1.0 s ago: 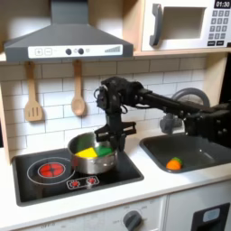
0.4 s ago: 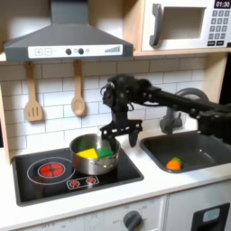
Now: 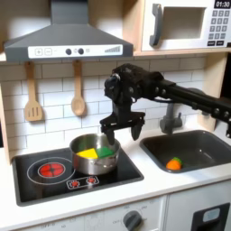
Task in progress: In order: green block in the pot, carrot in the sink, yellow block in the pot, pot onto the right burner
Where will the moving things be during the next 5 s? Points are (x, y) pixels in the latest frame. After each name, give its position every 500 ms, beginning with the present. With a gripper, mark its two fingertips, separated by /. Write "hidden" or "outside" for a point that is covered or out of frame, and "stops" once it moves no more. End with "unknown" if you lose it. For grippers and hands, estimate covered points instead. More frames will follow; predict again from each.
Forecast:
gripper: (112, 141)/(131, 136) (111, 136)/(131, 132) (112, 120)/(132, 117) (104, 100)/(124, 97) (103, 96)/(122, 93) (102, 94)/(122, 92) (95, 82)/(116, 79) (85, 70)/(105, 68) (85, 62)/(92, 61) (89, 58)/(89, 58) (89, 54)/(89, 54)

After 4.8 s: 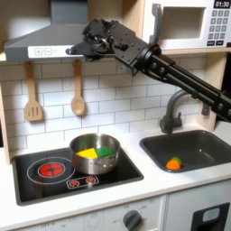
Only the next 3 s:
gripper: (89, 54)/(89, 54) (90, 51)/(90, 51) (91, 46)/(91, 46) (84, 48)/(84, 48) (78, 52)/(78, 52) (74, 51)/(74, 51) (81, 55)/(81, 55)

